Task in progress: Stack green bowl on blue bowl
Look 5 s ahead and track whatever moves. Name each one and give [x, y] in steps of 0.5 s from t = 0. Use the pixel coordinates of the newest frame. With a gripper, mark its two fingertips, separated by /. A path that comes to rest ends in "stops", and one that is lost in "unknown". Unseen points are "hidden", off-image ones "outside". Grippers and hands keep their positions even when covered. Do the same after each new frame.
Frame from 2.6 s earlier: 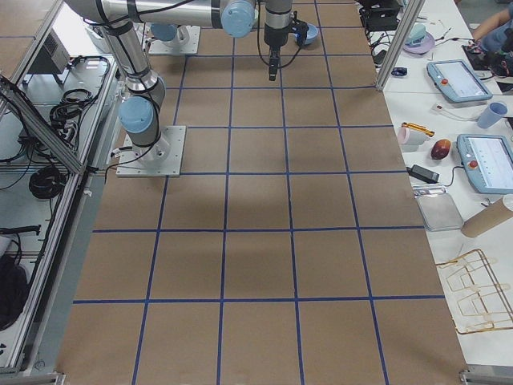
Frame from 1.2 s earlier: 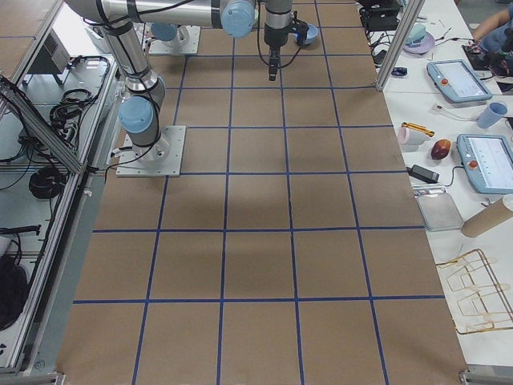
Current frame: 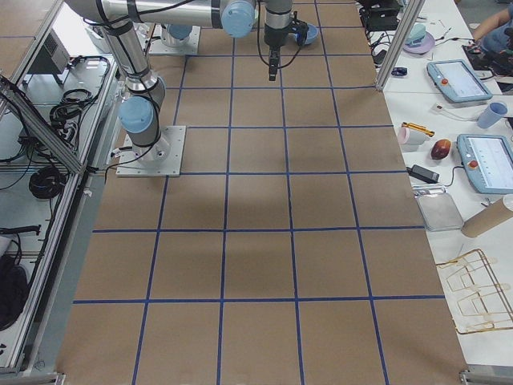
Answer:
robot's left gripper: outside outside outside/[246, 4] [243, 9]/[243, 13] [241, 14]/[241, 18] [239, 18]/[240, 22] [240, 19]/[240, 23] [240, 22]/[240, 24] [240, 23]/[240, 24] [241, 21]/[241, 22] [243, 17]/[243, 18]

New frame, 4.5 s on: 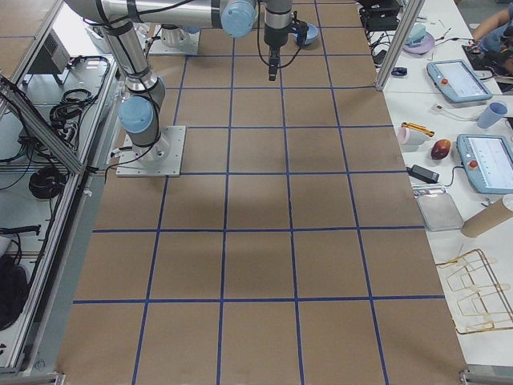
green bowl: hidden hidden hidden hidden hidden [297, 4] [306, 11] [312, 17] [310, 22] [308, 27] [307, 28]
robot's left gripper: [241, 21]/[241, 22] [243, 17]/[243, 18] [249, 7]/[249, 8] outside [280, 2]/[280, 2] [295, 9]/[296, 9] [303, 19]/[304, 19] [302, 23]/[303, 23] [300, 26]/[300, 26] [299, 24]/[301, 25] [298, 12]/[302, 15]

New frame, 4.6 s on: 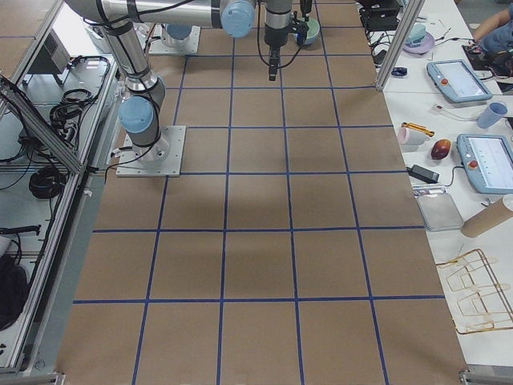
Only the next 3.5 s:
robot's left gripper: [299, 21]/[302, 22] [298, 9]/[302, 13] outside/[296, 1] outside outside outside stops

